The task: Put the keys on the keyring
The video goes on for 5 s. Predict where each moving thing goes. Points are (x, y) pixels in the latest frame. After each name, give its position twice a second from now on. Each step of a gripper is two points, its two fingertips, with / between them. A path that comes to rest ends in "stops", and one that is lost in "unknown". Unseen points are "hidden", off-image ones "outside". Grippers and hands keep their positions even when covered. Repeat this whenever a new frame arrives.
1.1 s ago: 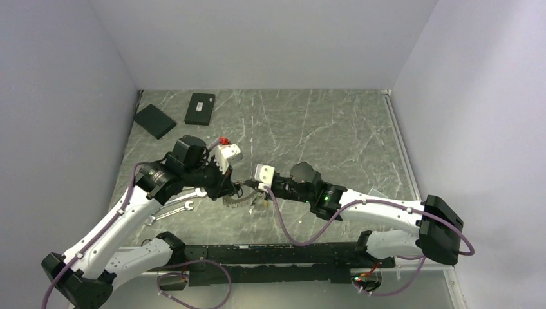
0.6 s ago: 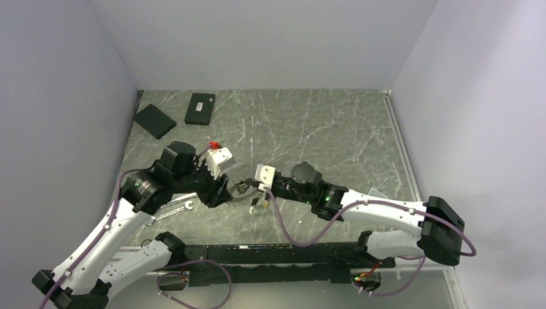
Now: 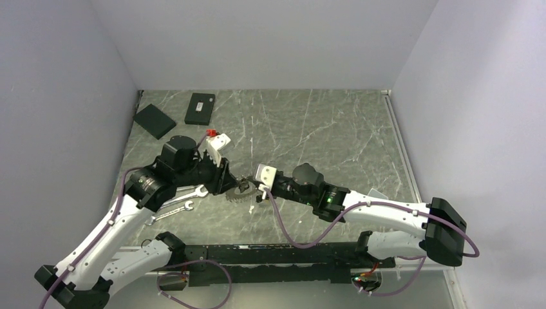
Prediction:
large metal keyring: (242, 190) (243, 190) (243, 187) (245, 185) (247, 182) (248, 180) (247, 179) (257, 179) (273, 178) stops
key with yellow tag: (265, 199) (265, 199) (266, 197) (266, 196) (268, 196) (265, 196) (262, 196) (271, 198) (280, 199) stops
key with green tag: (258, 199) (259, 199) (260, 198) (260, 196) (260, 194) (258, 194) (254, 198) (263, 194) (275, 183) stops
key with black tag: (243, 185) (245, 186) (246, 185) (247, 183) (249, 182) (250, 179) (248, 179) (256, 174) (270, 167) stops
robot's left gripper: (235, 180)/(239, 183) (242, 174)/(245, 177) (244, 175)/(246, 177) (241, 177)/(245, 180) (244, 177)/(246, 179) (239, 176)/(245, 182) (237, 180)/(243, 188) (223, 182)/(231, 189) (225, 185)/(232, 192) (219, 180)/(235, 194) (199, 169)/(222, 182)
robot's right gripper: (248, 178)/(248, 178) (248, 178)/(248, 178) (250, 177)/(250, 177) (250, 176)/(250, 176) (250, 175)/(251, 175) (253, 172)/(253, 171) (250, 170)/(250, 170) (257, 169)/(257, 169) (269, 159)/(279, 157) (269, 143)/(286, 138) (284, 116)/(304, 113)

